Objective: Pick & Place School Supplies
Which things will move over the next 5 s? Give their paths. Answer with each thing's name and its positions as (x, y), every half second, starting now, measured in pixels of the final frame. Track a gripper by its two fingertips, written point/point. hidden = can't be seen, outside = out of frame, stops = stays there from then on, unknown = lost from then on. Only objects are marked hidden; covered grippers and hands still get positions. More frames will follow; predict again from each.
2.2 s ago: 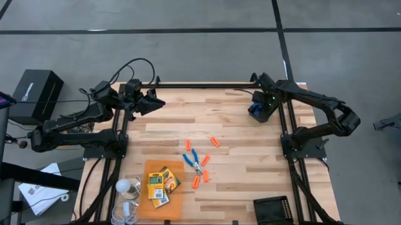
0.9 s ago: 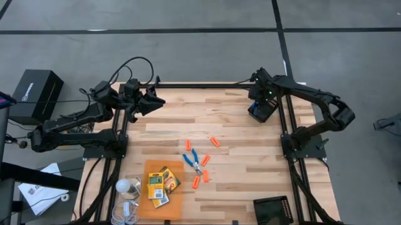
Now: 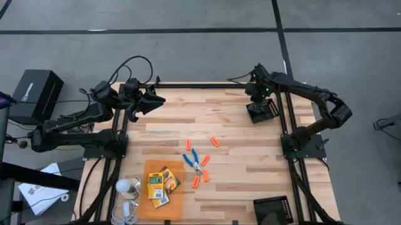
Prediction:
robot's left gripper: (165, 100)/(163, 102) (165, 99)/(163, 102) (165, 99)/(163, 102) (165, 99)/(163, 102) (165, 99)/(163, 102) (165, 99)/(163, 102) (168, 99)/(166, 102) (184, 104)/(184, 106) (170, 102)/(171, 104) (166, 105)/(167, 107) (166, 106)/(167, 108)
robot's right gripper: (251, 100)/(251, 99) (253, 99)/(253, 99) (255, 104)/(255, 104) (256, 109)/(256, 109) (257, 107)/(257, 107) (257, 110)/(256, 106) (252, 110)/(251, 105) (219, 119)/(219, 116) (203, 140)/(205, 138) (193, 146)/(196, 143) (193, 153)/(196, 150)

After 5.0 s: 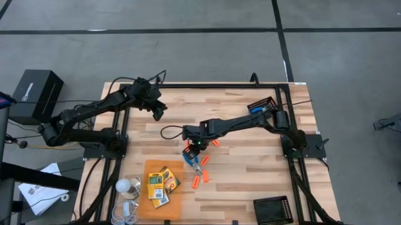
blue-handled pliers: (194, 162) (195, 160) (196, 161) (197, 154) (200, 131) (221, 100) (247, 96) (259, 97) (262, 102) (264, 107) (266, 108)
robot's left gripper: (166, 106)/(167, 108) (166, 106)/(167, 108) (166, 106)/(167, 109) (166, 106)/(168, 109) (166, 106)/(168, 109) (167, 106)/(168, 108) (167, 105)/(169, 107) (170, 105)/(171, 107) (169, 104)/(170, 106) (167, 100)/(168, 102) (165, 98)/(167, 99)
robot's right gripper: (193, 153)/(196, 150) (191, 155)/(194, 153) (193, 154)/(196, 152) (193, 149)/(193, 149) (202, 124)/(202, 124) (223, 87)/(223, 87) (254, 81)/(254, 81) (272, 98)/(272, 98) (270, 107)/(270, 107) (274, 106)/(274, 106) (276, 104)/(276, 104)

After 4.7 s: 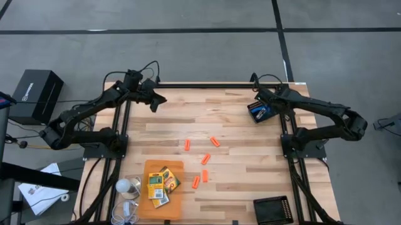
blue-handled pliers: (265, 109) (266, 108) (266, 107) (267, 107) (267, 107) (264, 108) (261, 109) (259, 110) stops
small black basket: (264, 110) (264, 110) (264, 110) (264, 110) (264, 110) (261, 110) (259, 111) (257, 111) stops
robot's left gripper: (166, 98)/(167, 100) (165, 98)/(167, 99) (165, 97)/(167, 99) (166, 97)/(167, 99) (166, 97)/(167, 98) (166, 97)/(167, 98) (166, 97)/(167, 98) (166, 97)/(167, 98) (166, 96)/(167, 98) (166, 95)/(167, 97) (175, 91)/(175, 93)
robot's right gripper: (275, 105)/(275, 105) (276, 103)/(276, 103) (273, 101)/(276, 102) (273, 100)/(275, 102) (273, 102)/(273, 102) (268, 104)/(268, 104) (265, 110)/(265, 110) (256, 111)/(256, 111) (260, 97)/(260, 97) (262, 83)/(262, 83) (238, 95)/(238, 95)

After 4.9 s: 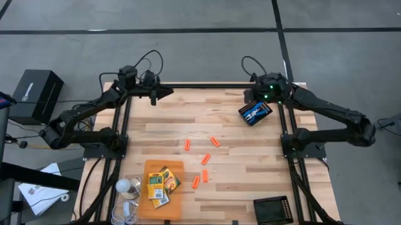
robot's left gripper: (174, 90)/(174, 92) (181, 102)/(181, 104) (192, 126)/(191, 128) (196, 143)/(196, 143) (194, 118)/(194, 118) (185, 113)/(185, 113) (182, 114)/(182, 114) stops
robot's right gripper: (243, 93)/(243, 93) (232, 104)/(232, 104) (217, 140)/(217, 140) (214, 143)/(214, 143) (221, 138)/(221, 138) (217, 141)/(217, 141) (213, 138)/(213, 138) (212, 140)/(213, 139) (213, 145)/(214, 143) stops

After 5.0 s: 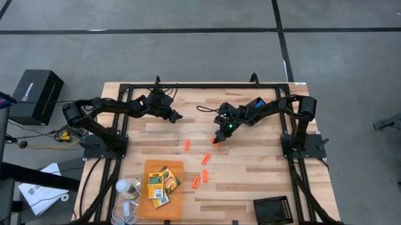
robot's left gripper: (181, 116)/(183, 117) (181, 116)/(183, 117) (182, 117)/(183, 117) (182, 117)/(183, 118) (182, 117)/(183, 117) (183, 116)/(184, 117) (183, 116)/(184, 117) (183, 117)/(184, 117) (183, 116)/(185, 117) (180, 108)/(181, 108) (179, 106)/(180, 106)
robot's right gripper: (213, 144)/(215, 143) (215, 140)/(216, 139) (217, 141)/(218, 139) (218, 138)/(220, 137) (215, 131)/(217, 130) (217, 129)/(219, 127) (214, 136)/(218, 133) stops

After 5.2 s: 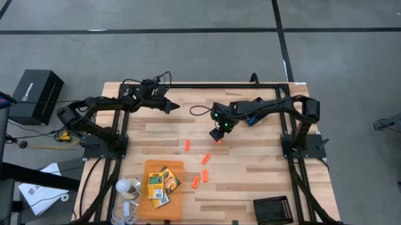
small orange plastic piece: (217, 139) hidden hidden (218, 137) (230, 154) (254, 194) (269, 210) (273, 210) (278, 212) stops
robot's right gripper: (215, 138)/(220, 134) (215, 141)/(221, 137) (215, 146)/(219, 143) (217, 139)/(217, 138) (233, 157)/(234, 157) (256, 200)/(256, 200) (273, 216)/(274, 215) (270, 215)/(274, 210) (244, 180)/(244, 179) (208, 129)/(210, 129) (190, 145)/(192, 147)

